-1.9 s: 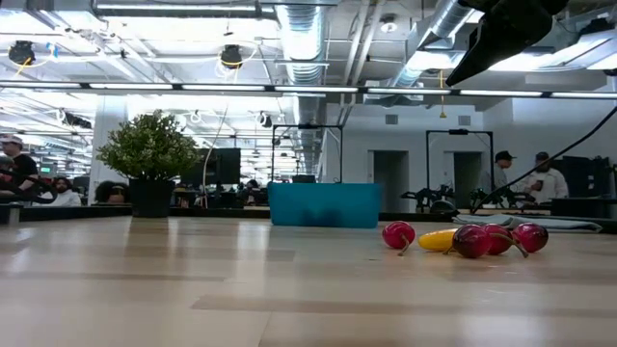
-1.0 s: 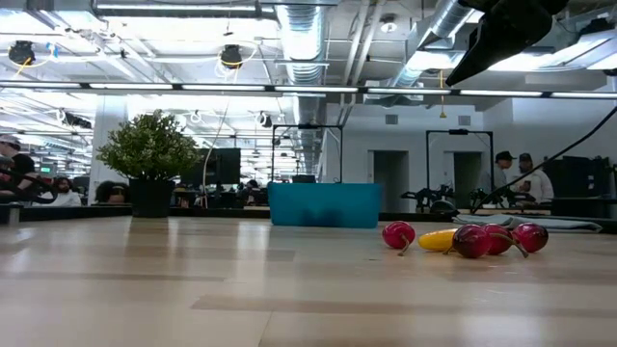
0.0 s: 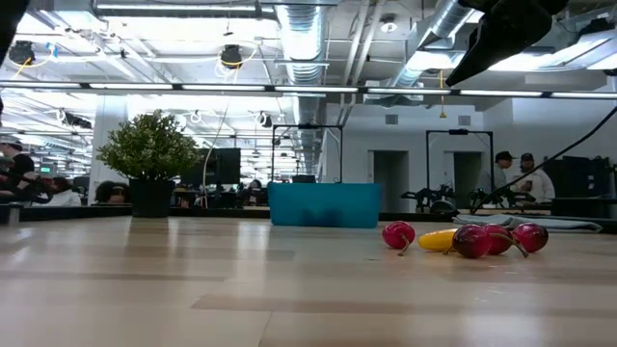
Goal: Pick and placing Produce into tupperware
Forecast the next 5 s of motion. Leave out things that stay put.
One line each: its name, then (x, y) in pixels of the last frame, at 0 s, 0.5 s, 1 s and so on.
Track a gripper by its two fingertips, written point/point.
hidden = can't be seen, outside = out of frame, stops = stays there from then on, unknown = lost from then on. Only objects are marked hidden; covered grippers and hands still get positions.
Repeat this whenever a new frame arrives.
yellow toy corn: hidden (338, 82) (339, 159) (328, 190) hidden hidden hidden hidden hidden hidden hidden
robot's left gripper: outside (340, 90)/(343, 89) (339, 166)/(342, 165) (323, 195)/(326, 194) (314, 202)/(319, 202) (318, 195)/(330, 193) (356, 140)/(371, 133) (381, 107)/(400, 94) (375, 135)/(395, 125) (388, 183)/(405, 177) (390, 195)/(405, 191)

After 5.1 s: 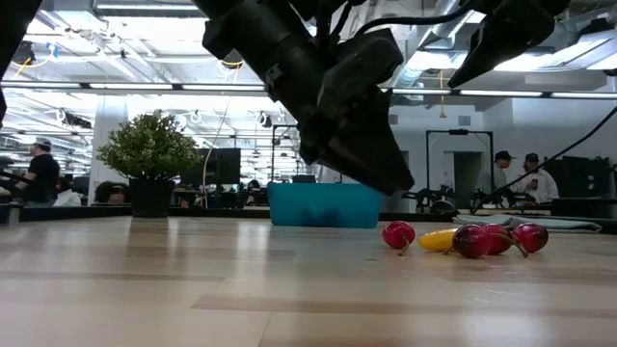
red toy cherry: (398, 235) (396, 235) (393, 235) (408, 199) (422, 163) hidden hidden hidden hidden hidden hidden
robot's left gripper: (395, 191)/(409, 187) (400, 229)/(415, 231) (397, 240)/(408, 241) (396, 241)/(405, 242) (429, 175)/(441, 169) outside outside outside outside outside outside

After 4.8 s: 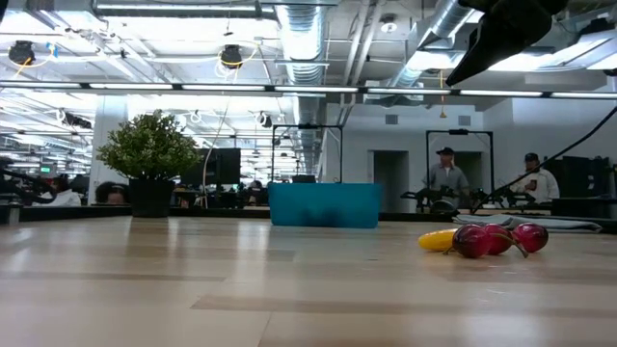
yellow toy corn: (447, 240) (447, 240) (447, 240) (447, 240) (447, 240) (447, 240) (447, 240) (447, 240) (447, 240) (454, 240) (469, 240)
dark red toy cherry: (471, 241) (471, 241) (471, 241) (471, 241) (471, 241) (471, 241) (471, 241) (471, 241) (471, 241) (513, 246) (615, 259)
red toy cherry: (495, 239) (495, 239) (495, 239) (495, 239) (495, 239) (495, 239) (495, 239) (495, 239) (495, 239) (509, 240) (545, 244)
robot's left gripper: outside (358, 22)/(368, 19) (329, 152)/(337, 151) (316, 199)/(324, 198) (316, 200)/(329, 199) (340, 162)/(357, 156) (390, 101)/(412, 86) (409, 119)/(437, 109) (408, 170)/(434, 164) (428, 214)/(456, 218) (441, 202)/(473, 199)

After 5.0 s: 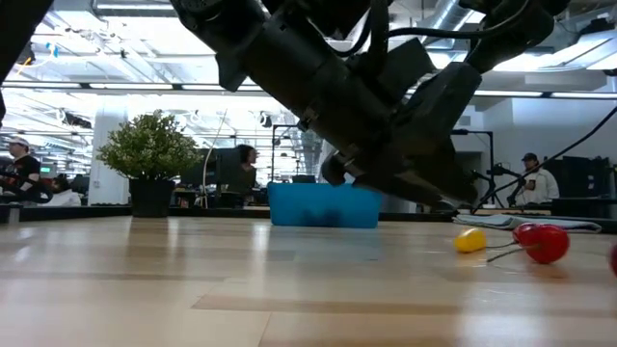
yellow toy corn: (469, 240) (461, 239) (452, 239) (447, 237) (453, 231) hidden hidden hidden hidden hidden hidden
red toy cherry: (545, 244) (535, 243) (525, 242) (514, 241) (498, 240) (503, 240) (508, 241) stops
robot's left gripper: (441, 202)/(473, 199) (434, 203)/(469, 202) (446, 234)/(482, 244) (451, 240)/(467, 245) (459, 234)/(469, 235) (483, 103)/(493, 101) outside outside outside outside outside

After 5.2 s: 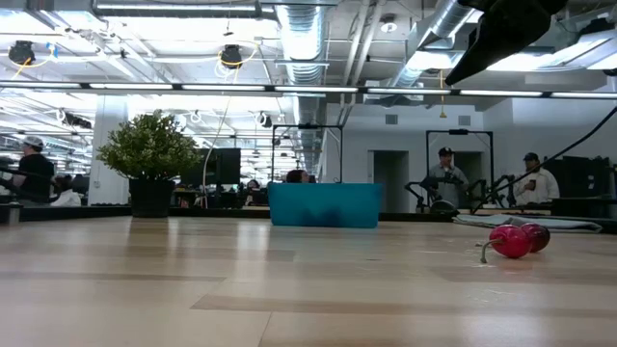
yellow toy corn: hidden hidden hidden hidden hidden hidden hidden (337, 175) (356, 174) hidden hidden
robot's left gripper: outside outside outside outside outside outside (372, 50)/(378, 49) (335, 165)/(340, 165) (364, 179)/(369, 178) (344, 192)/(349, 192) (340, 197)/(353, 197)

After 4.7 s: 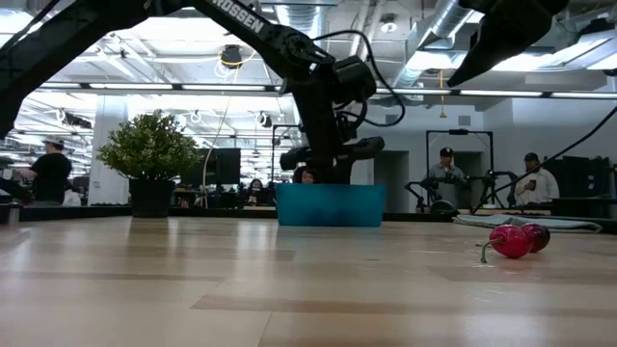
red toy cherry: (509, 241) (509, 241) (509, 241) (508, 241) (508, 241) (508, 241) (510, 242) (512, 242) (513, 242) (508, 230) (513, 178)
dark red toy cherry: (532, 238) (532, 238) (535, 238) (547, 238) (559, 239) (570, 239) (574, 239) (579, 239) stops
robot's left gripper: (340, 199)/(345, 199) (337, 194)/(356, 194) (371, 154)/(389, 151) (470, 129)/(513, 117) (533, 230)/(612, 234) (487, 247)/(550, 267) (490, 261)/(544, 277) (494, 262)/(524, 271) (504, 257)/(532, 264) (499, 242)/(526, 248) (509, 195)/(537, 197)

